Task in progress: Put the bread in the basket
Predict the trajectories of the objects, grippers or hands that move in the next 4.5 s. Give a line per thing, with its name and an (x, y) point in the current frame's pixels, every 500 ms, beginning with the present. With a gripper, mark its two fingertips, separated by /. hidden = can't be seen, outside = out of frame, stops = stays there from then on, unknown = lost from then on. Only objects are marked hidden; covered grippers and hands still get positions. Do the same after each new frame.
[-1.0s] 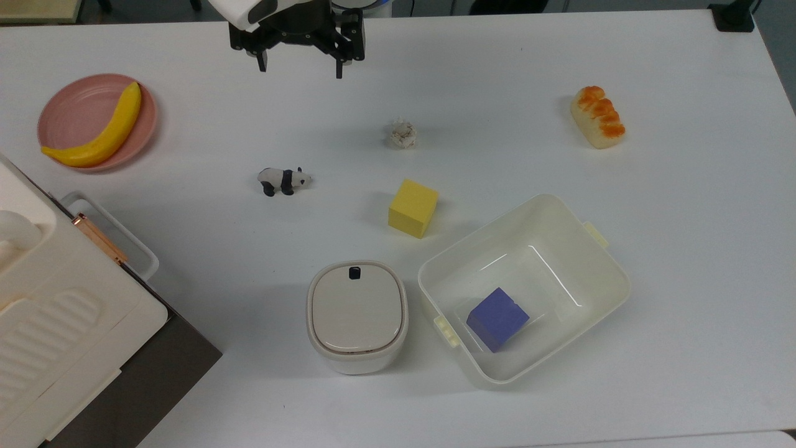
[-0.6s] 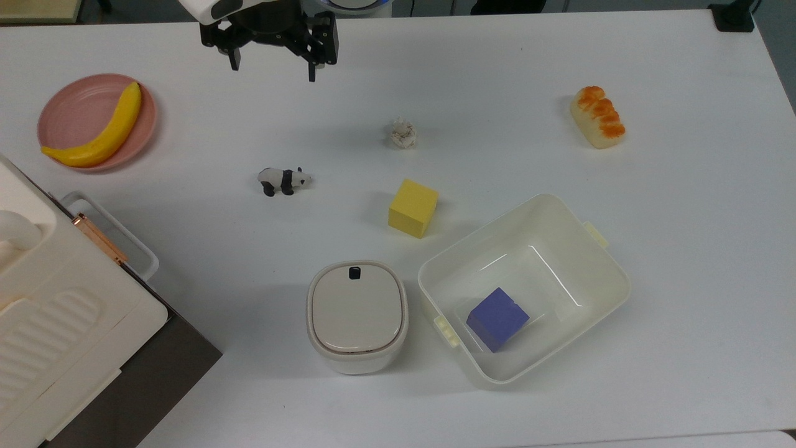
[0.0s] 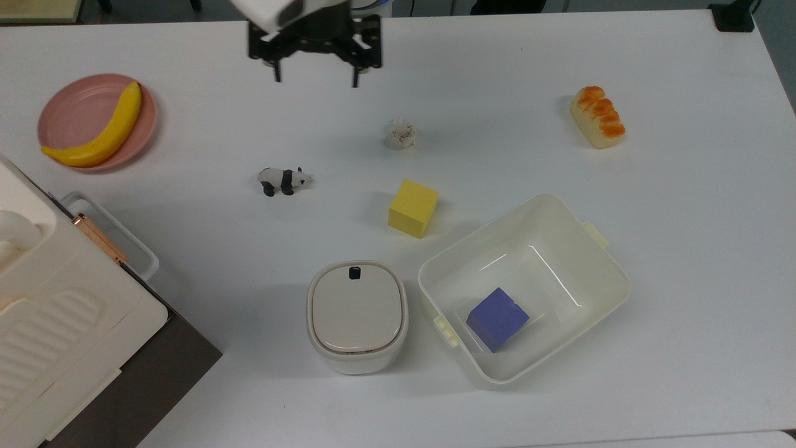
bread loaf with orange top: (598, 117) (598, 117) (598, 117) (598, 117) (598, 117) (599, 120) (602, 125) (604, 127) (573, 161) (512, 275)
gripper: (282, 76)/(352, 81) (401, 82)/(464, 73) (524, 79)/(575, 64) (577, 96)/(620, 82) (583, 104)/(622, 94) (591, 109)/(604, 105) (599, 112)/(602, 111) (603, 114)/(606, 113) (571, 138)/(575, 138) (499, 187)/(544, 188)

